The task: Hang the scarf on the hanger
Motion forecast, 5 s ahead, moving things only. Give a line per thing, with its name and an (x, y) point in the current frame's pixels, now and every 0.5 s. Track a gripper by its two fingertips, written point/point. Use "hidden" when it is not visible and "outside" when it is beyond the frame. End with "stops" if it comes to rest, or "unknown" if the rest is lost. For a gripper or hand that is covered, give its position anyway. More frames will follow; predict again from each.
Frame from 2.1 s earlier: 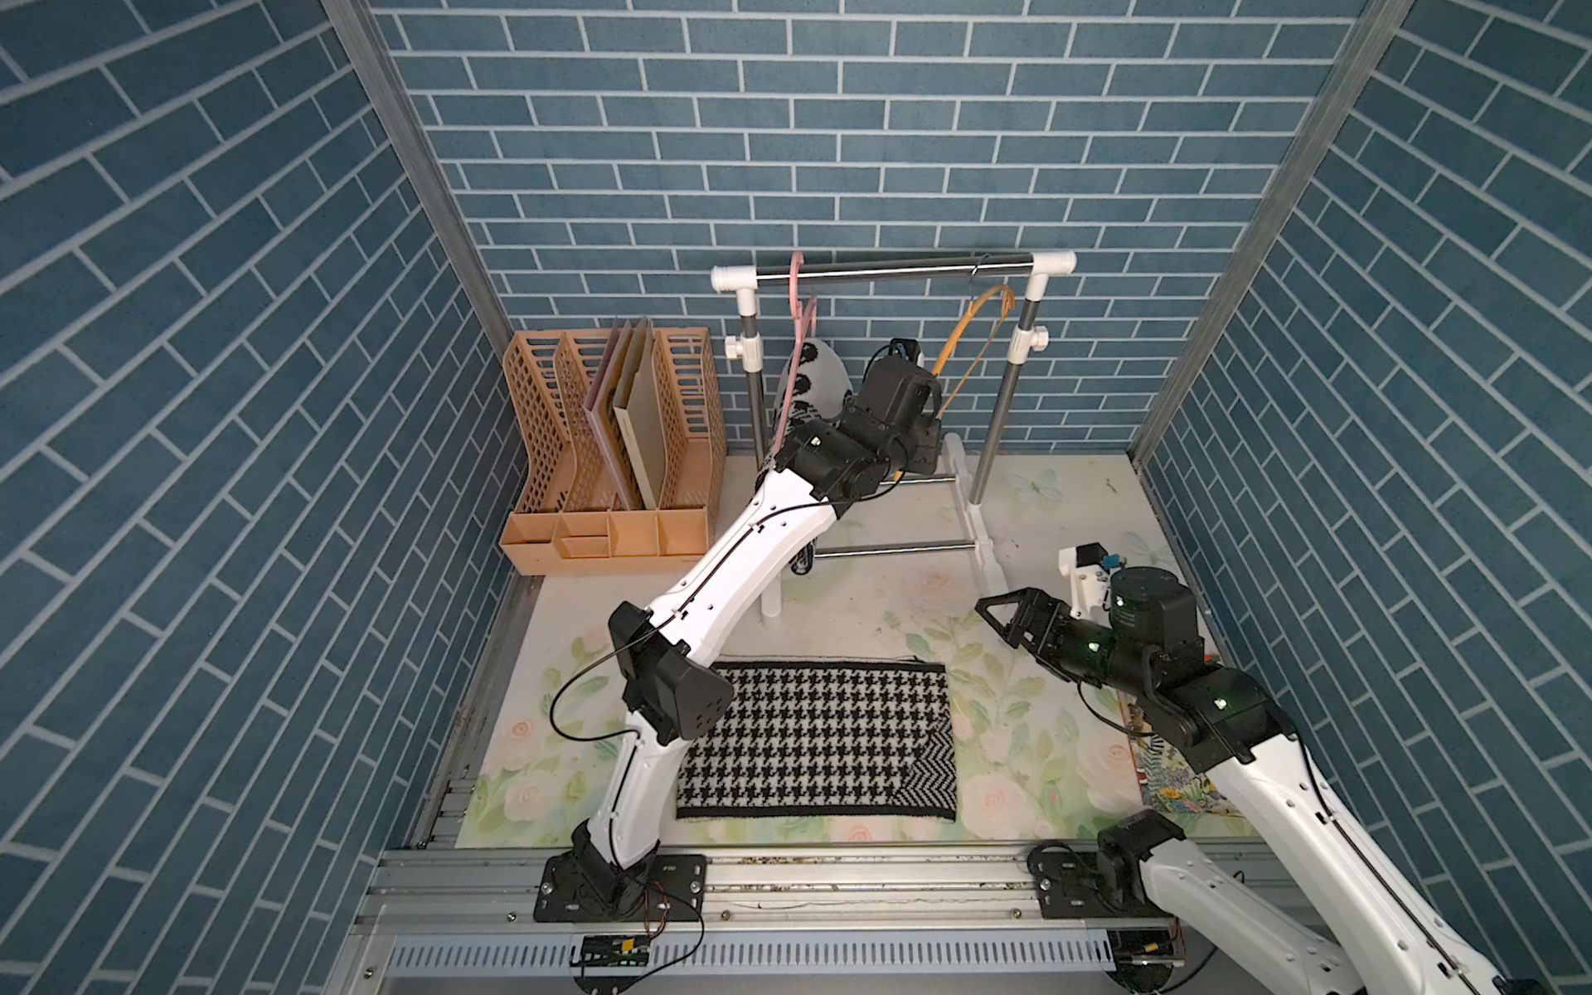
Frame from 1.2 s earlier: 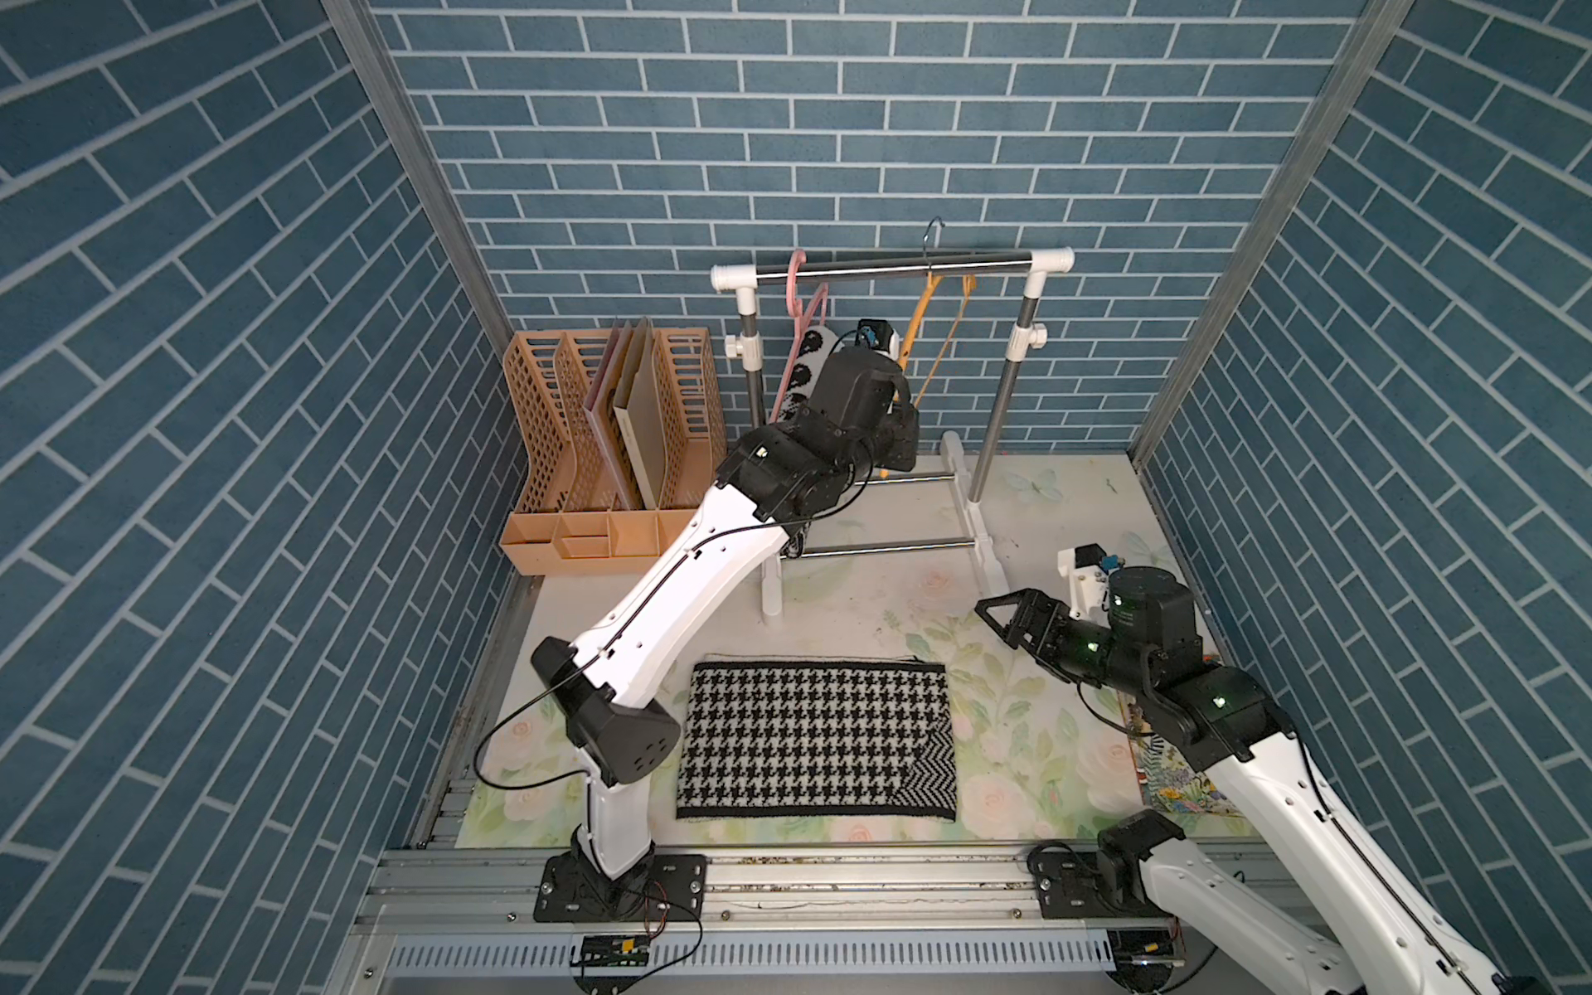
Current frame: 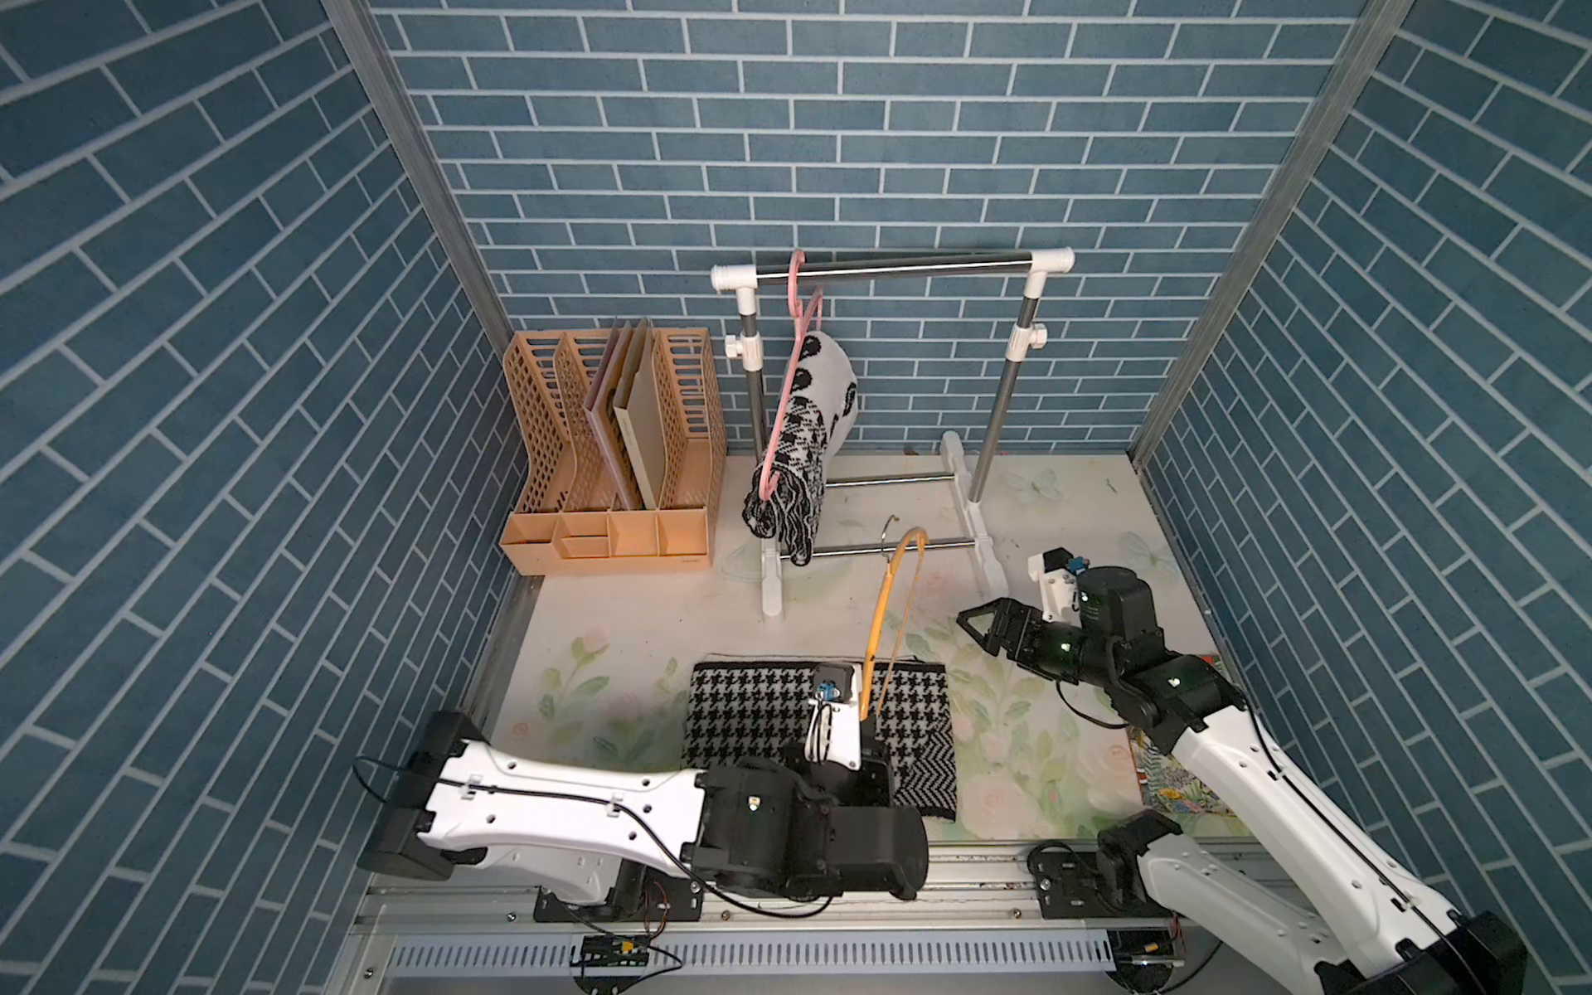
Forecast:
orange hanger: (891, 627) (806, 689) (811, 689) (821, 689) (810, 689) stops
robot's left gripper: (862, 717)/(874, 719) (807, 760)/(818, 758) (814, 774)/(824, 772) (824, 779)/(834, 777) (811, 775)/(822, 773) stops
robot's right gripper: (961, 616)/(997, 635) (957, 655)/(993, 672) (955, 672)/(990, 688) (954, 683)/(987, 698) (948, 710)/(977, 724) (919, 732)/(948, 742) (921, 734)/(932, 739) (916, 703)/(918, 704) (932, 667)/(934, 668) (936, 694)/(962, 706) (937, 694)/(971, 702)

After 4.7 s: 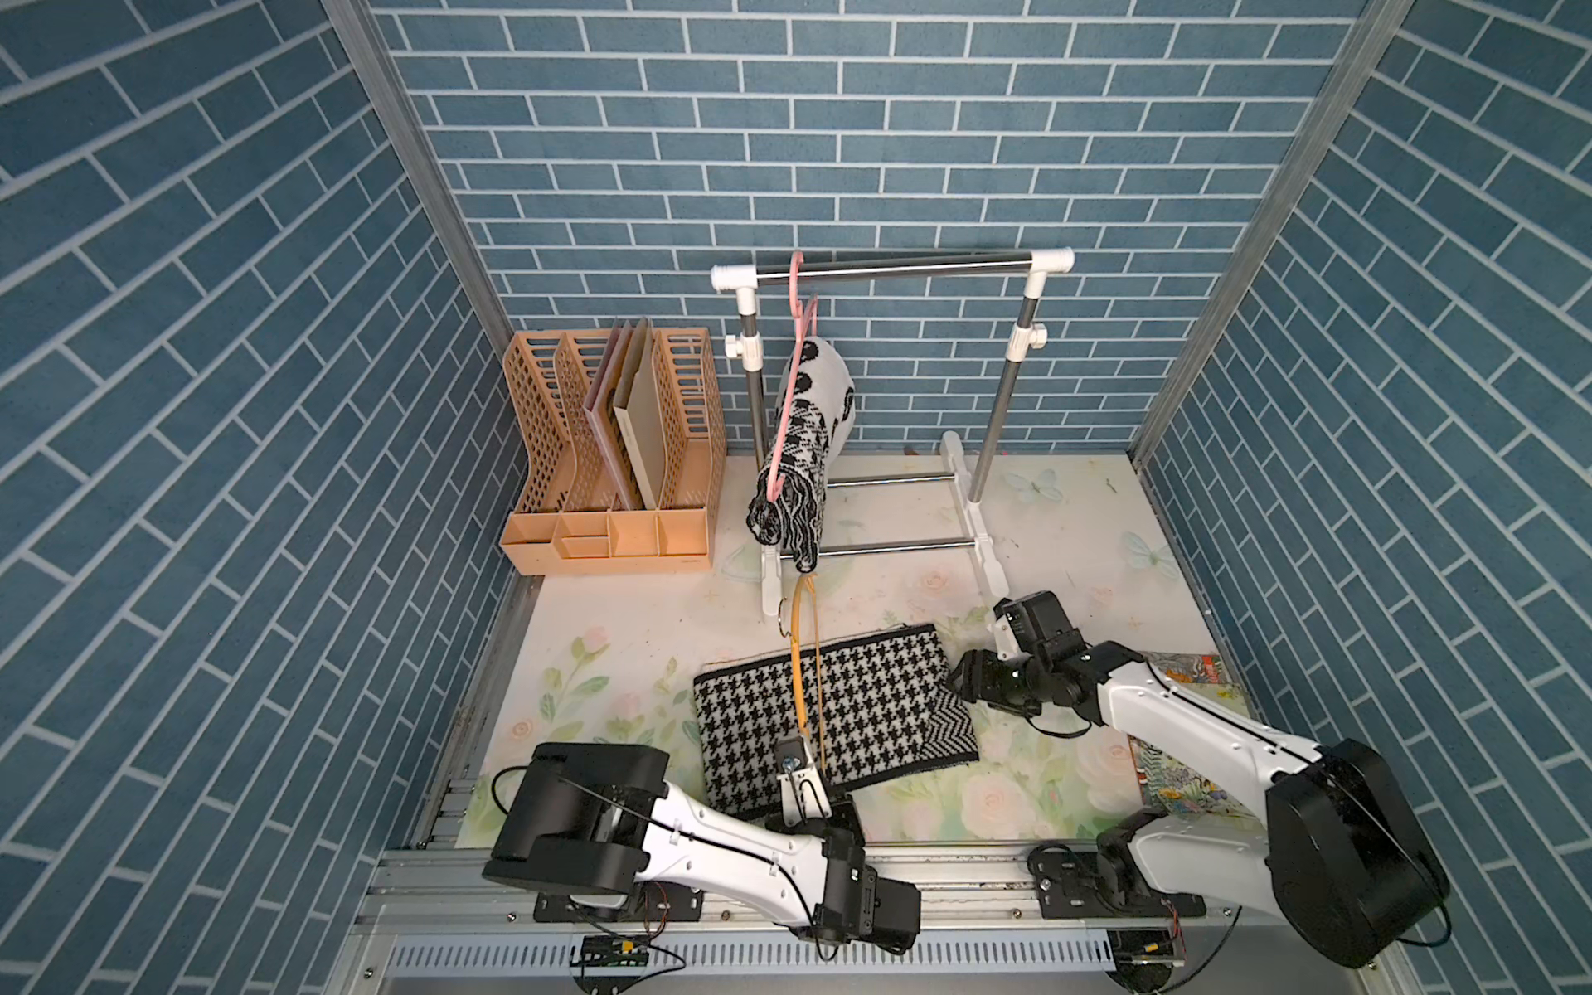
black and white houndstooth scarf: (833, 719) (833, 719) (829, 719) (801, 713) (780, 713) stops
robot's right gripper: (947, 684)/(982, 695) (926, 713)/(956, 719) (921, 715)/(924, 715) (864, 672)/(867, 672) (814, 686)/(816, 686) (788, 705)/(790, 706) (778, 708)/(791, 715) (790, 695)/(805, 702) (825, 660)/(836, 669) (794, 639)/(814, 641) (776, 676)/(796, 672)

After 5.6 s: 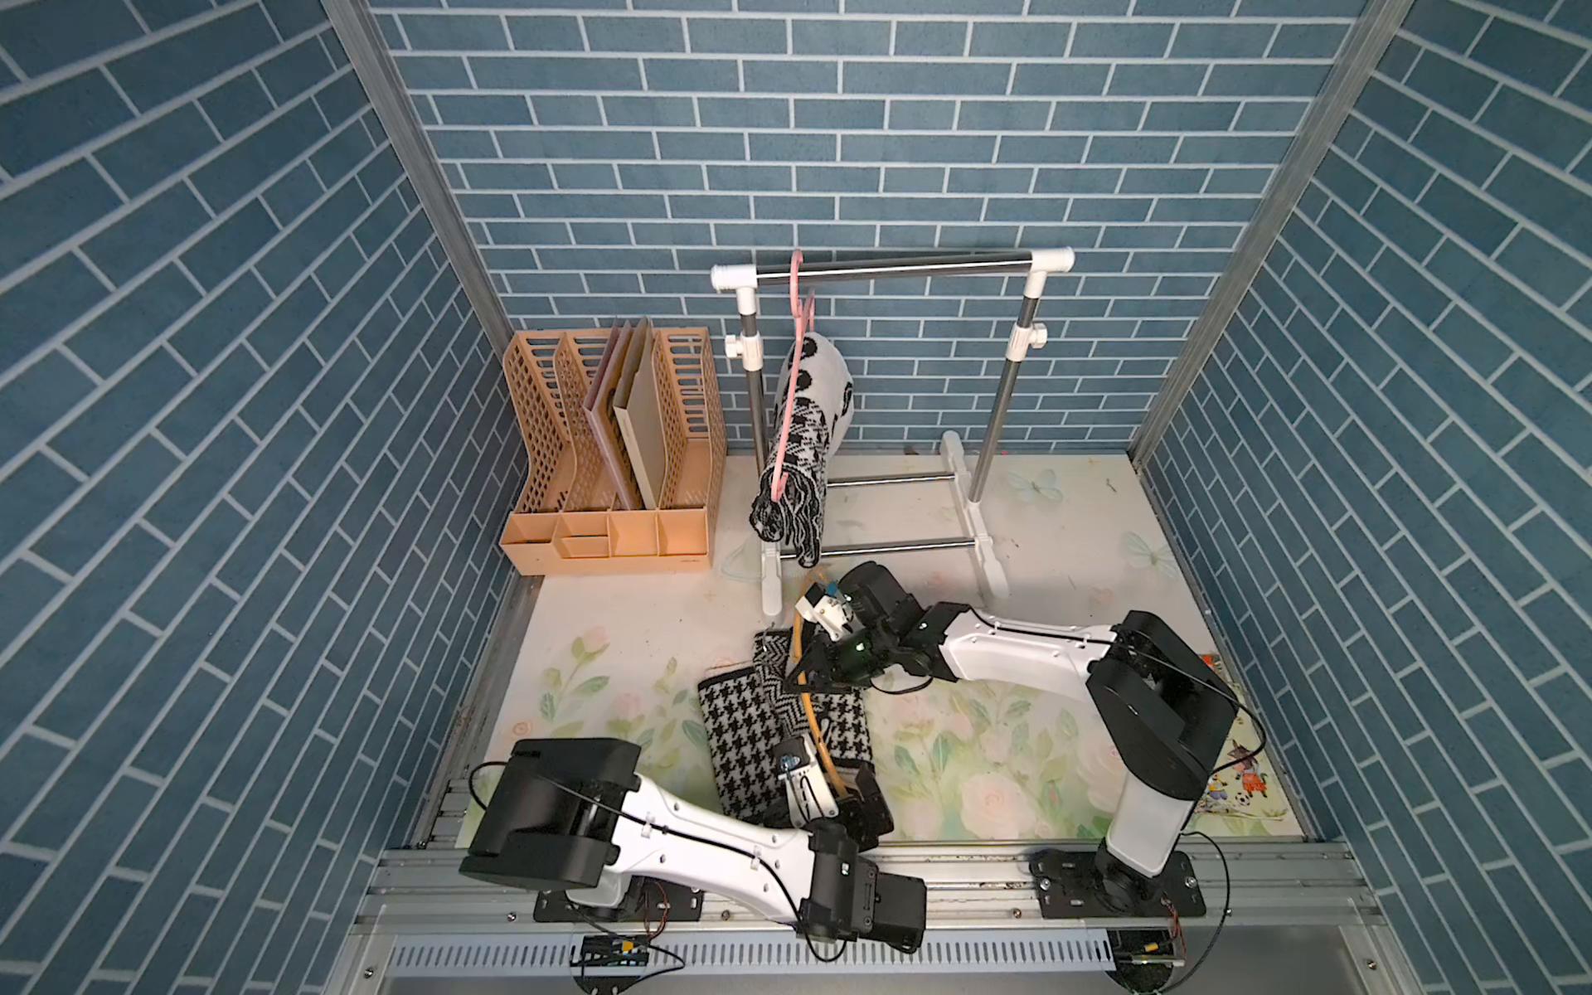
orange hanger: (813, 692) (840, 697) (862, 699) stops
black and white houndstooth scarf: (786, 726) (798, 724) (807, 726) stops
robot's left gripper: (800, 793)/(866, 772) (797, 758)/(864, 732) (730, 730)/(793, 710) (802, 754)/(848, 731) (773, 685)/(818, 658) (780, 699)/(830, 686) (800, 684)/(846, 678) (804, 700)/(846, 698) (820, 703)/(844, 703) (834, 689)/(838, 689) (792, 706)/(795, 706)
robot's right gripper: (785, 687)/(789, 688) (813, 678)/(816, 679) (839, 675)/(840, 676) (853, 683)/(854, 684) stops

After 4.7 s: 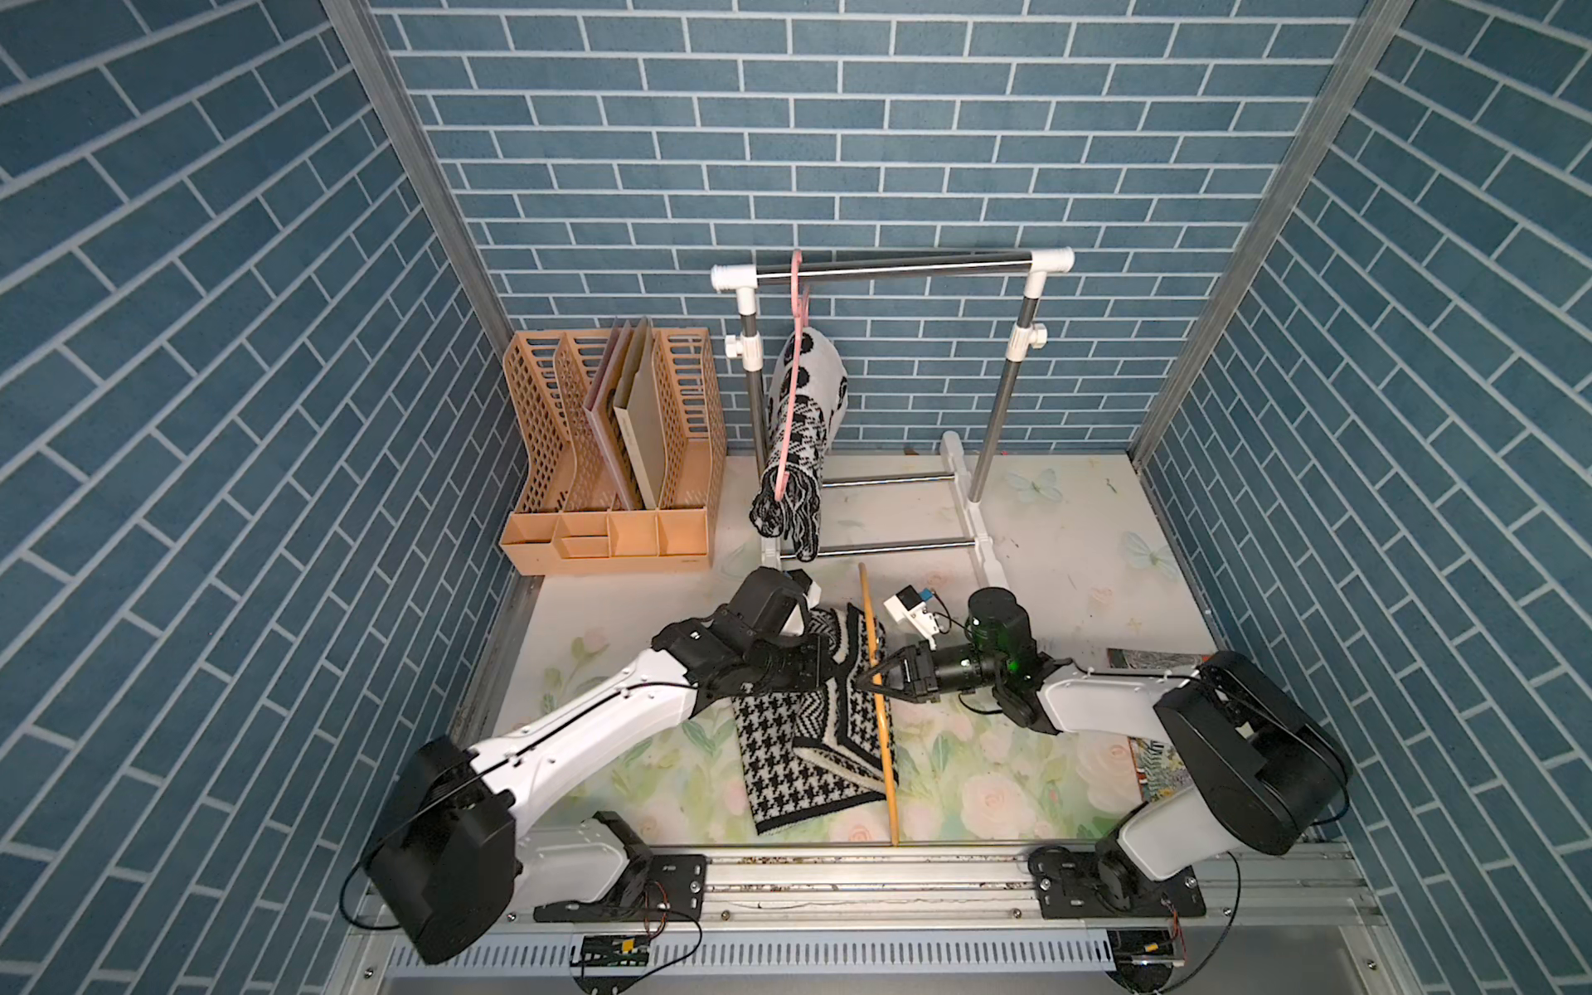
orange hanger: (878, 699) (872, 697) (878, 697) (879, 699) (880, 699) (882, 699) (890, 701) (903, 701) (916, 701) stops
robot's left gripper: (833, 668)/(837, 668) (762, 740)/(766, 738) (709, 747)/(757, 723) (788, 704)/(832, 695) (791, 705)/(809, 702) (802, 649)/(844, 639) (831, 639)/(872, 630) (827, 651)/(869, 644) (819, 672)/(861, 666) stops
robot's right gripper: (858, 683)/(859, 684) (858, 688)/(859, 689) (857, 686)/(858, 687) (857, 685)/(858, 686) (859, 685)/(860, 686) (863, 691)/(865, 693) (878, 700)/(889, 701) (908, 700)/(926, 702) (928, 689)/(957, 699) (958, 665)/(976, 689) (933, 714)/(954, 737)

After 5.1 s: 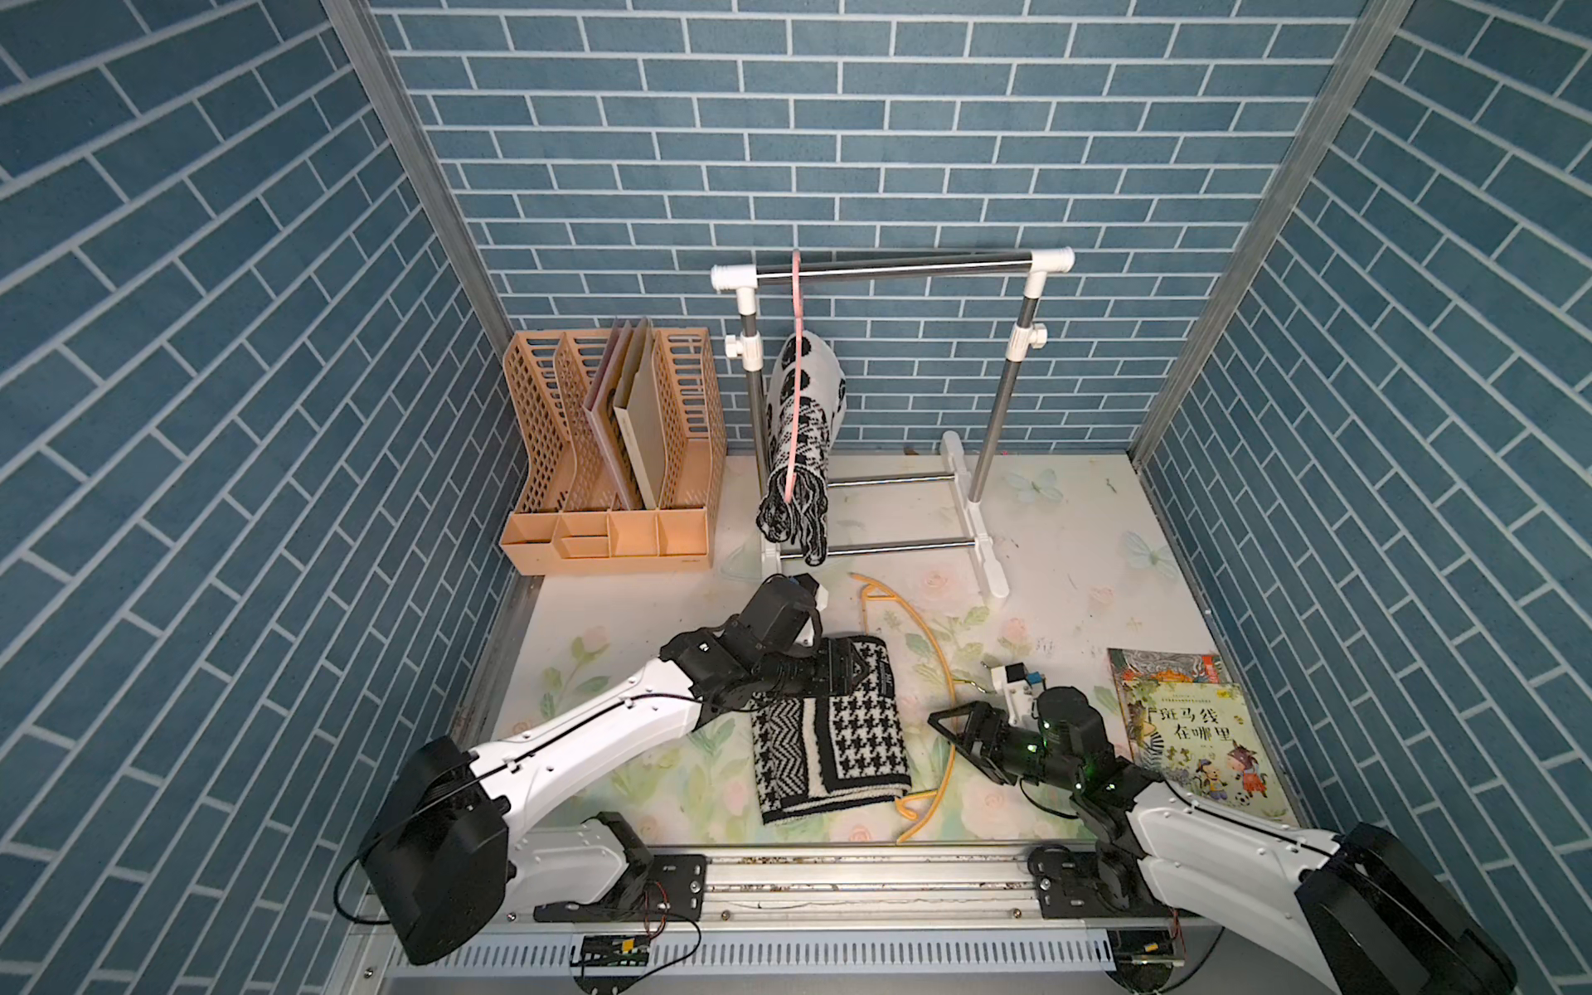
orange hanger: (923, 701) (920, 701) (919, 685) (921, 679) (924, 691) (924, 696) (923, 696) (921, 696) (915, 695) (903, 684) (911, 653)
robot's left gripper: (828, 674)/(869, 671) (828, 675)/(870, 672) (828, 673)/(870, 670) (823, 673)/(864, 669) (798, 695)/(842, 684) (807, 693)/(851, 683) (822, 698)/(858, 690) (841, 695)/(852, 693) (819, 692)/(823, 691) (784, 724)/(788, 724) (782, 717)/(804, 711)
robot's right gripper: (930, 721)/(950, 743) (923, 749)/(936, 764) (933, 751)/(937, 755) (939, 728)/(944, 732) (948, 743)/(955, 746) (945, 746)/(952, 749) (944, 748)/(950, 751) (942, 750)/(949, 752) (941, 745)/(948, 748) (934, 732)/(940, 734) (948, 694)/(956, 694)

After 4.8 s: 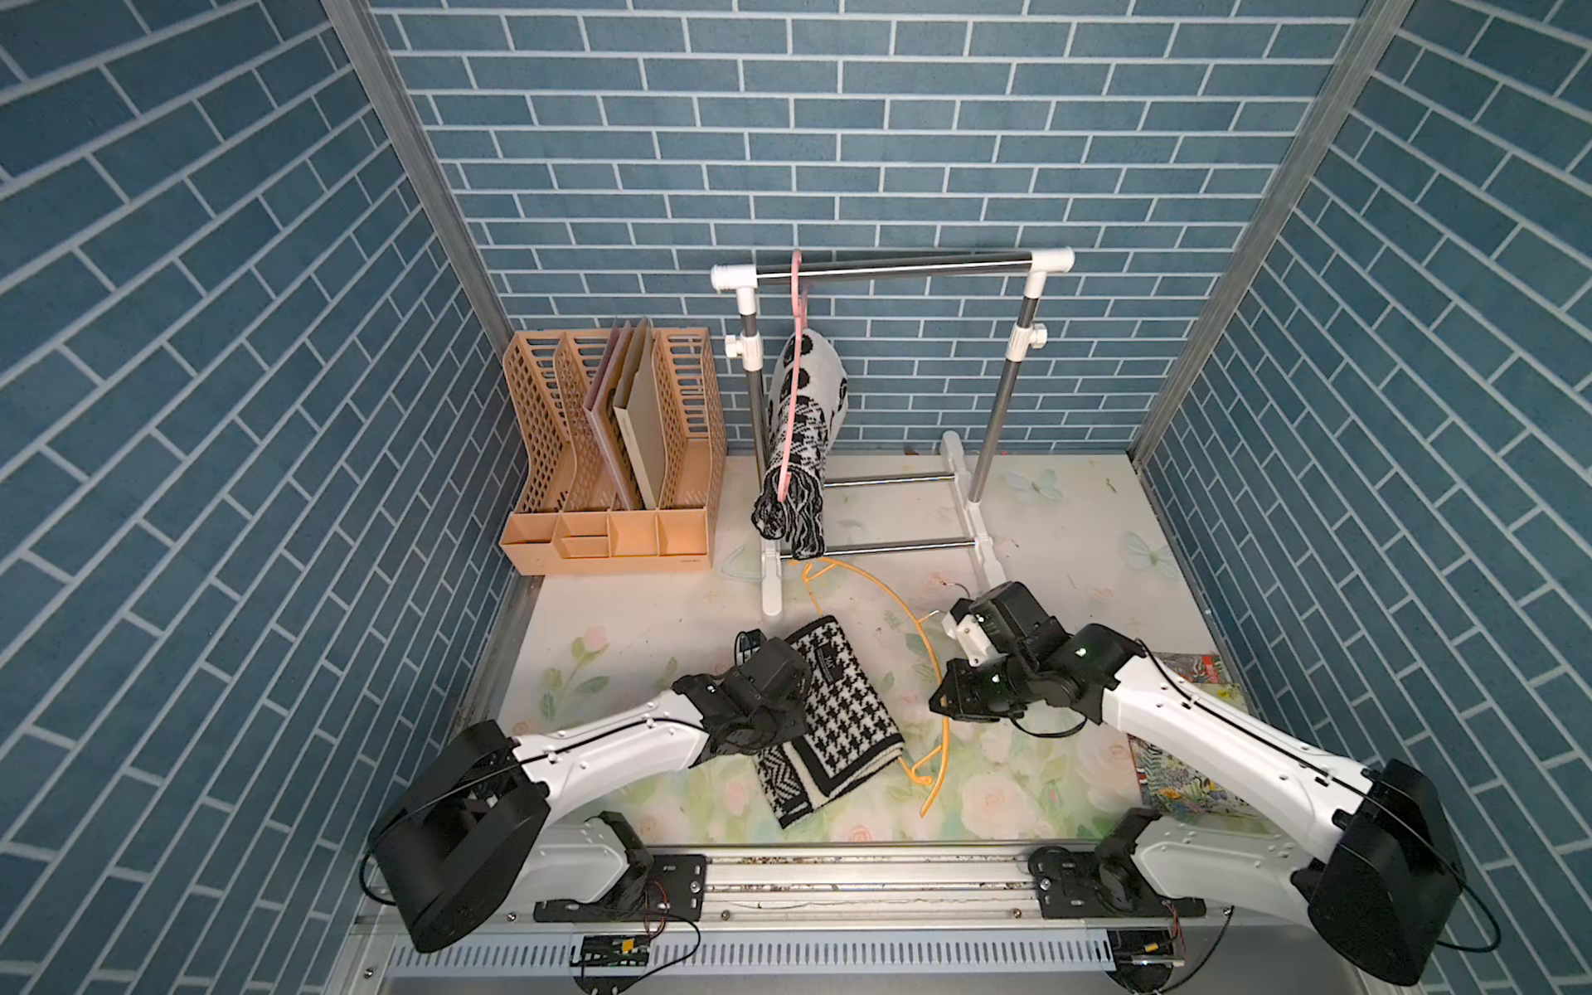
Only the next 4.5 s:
orange hanger: (900, 672) (928, 624) (980, 604) (994, 618) (994, 605) (973, 551) (952, 496) (944, 476) (940, 466) (936, 455)
black and white houndstooth scarf: (823, 721) (871, 672) (933, 652) (945, 658) (946, 641) (929, 588) (911, 535) (903, 521) (896, 516) (889, 511)
robot's left gripper: (787, 720)/(792, 719) (781, 701)/(819, 691) (789, 669)/(831, 656) (789, 669)/(831, 656) (795, 658)/(837, 644) (817, 625)/(857, 612) (875, 437)/(899, 405) (920, 402)/(941, 363) (932, 398)/(951, 360) (932, 389)/(937, 377)
robot's right gripper: (933, 704)/(941, 705) (969, 664)/(978, 664) (1023, 643)/(1033, 641) (1046, 667)/(1056, 665) (1044, 635)/(1054, 632) (1014, 542)/(1024, 540) (993, 510)/(1003, 507) (997, 505)/(1008, 502) (979, 468)/(989, 465) (975, 471)/(985, 468)

